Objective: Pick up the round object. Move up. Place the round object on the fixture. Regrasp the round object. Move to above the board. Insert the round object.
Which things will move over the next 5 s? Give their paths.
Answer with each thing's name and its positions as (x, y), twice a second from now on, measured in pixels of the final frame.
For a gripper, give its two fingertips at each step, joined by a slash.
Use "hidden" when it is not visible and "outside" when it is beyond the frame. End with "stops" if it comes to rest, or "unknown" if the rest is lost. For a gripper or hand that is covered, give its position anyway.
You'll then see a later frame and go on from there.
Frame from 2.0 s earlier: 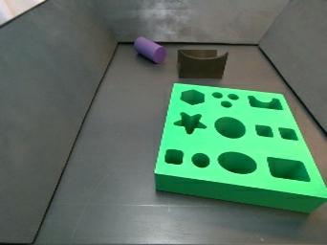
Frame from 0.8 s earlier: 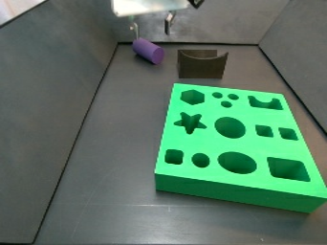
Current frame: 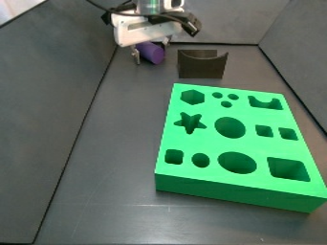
purple cylinder: (149, 51) (148, 52) (147, 52) (147, 47) (147, 36) (146, 23) (146, 7) hidden hidden hidden (198, 0)
gripper: (163, 56)/(141, 63) (157, 59)/(147, 62) (156, 59)/(146, 62) (155, 57)/(145, 60) (156, 43)/(145, 46) (157, 32)/(145, 35) (156, 12)/(144, 15) outside outside outside outside

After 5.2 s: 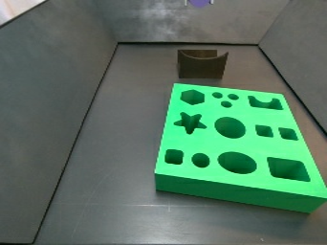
purple cylinder: (198, 0) (206, 0) (204, 1) (203, 9) (201, 36) (203, 47) stops
gripper: (208, 4)/(192, 5) (217, 6)/(201, 8) (217, 6)/(201, 7) (214, 16)/(199, 17) (212, 42)/(198, 42) (211, 57)/(198, 57) (220, 58)/(190, 57) (226, 37)/(193, 36) (231, 15)/(196, 14) (236, 2)/outside (234, 3)/outside

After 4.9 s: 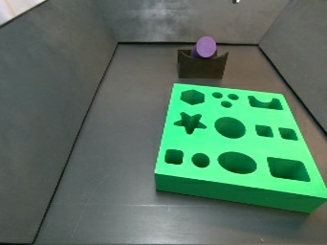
purple cylinder: (203, 50) (203, 50) (203, 50) (203, 50) (203, 50) (203, 50) (203, 50) (204, 49) (206, 42) (211, 21) (216, 0)
gripper: (235, 3)/outside (232, 2)/outside outside outside outside (222, 14)/(189, 13) (217, 39)/(186, 39) (216, 54)/(187, 55) (213, 46)/(199, 46) (220, 25)/(205, 24) outside

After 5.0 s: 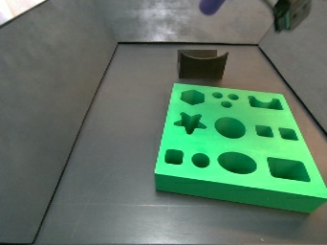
purple cylinder: (216, 0) hidden hidden hidden hidden (201, 2) (226, 16) (249, 50) (254, 81) (250, 97) (235, 108)
gripper: outside outside outside outside outside outside (249, 2)/(217, 2) (266, 45)/(235, 44) (272, 88)/(245, 87) (265, 95)/(239, 93) (255, 102)/(229, 100)

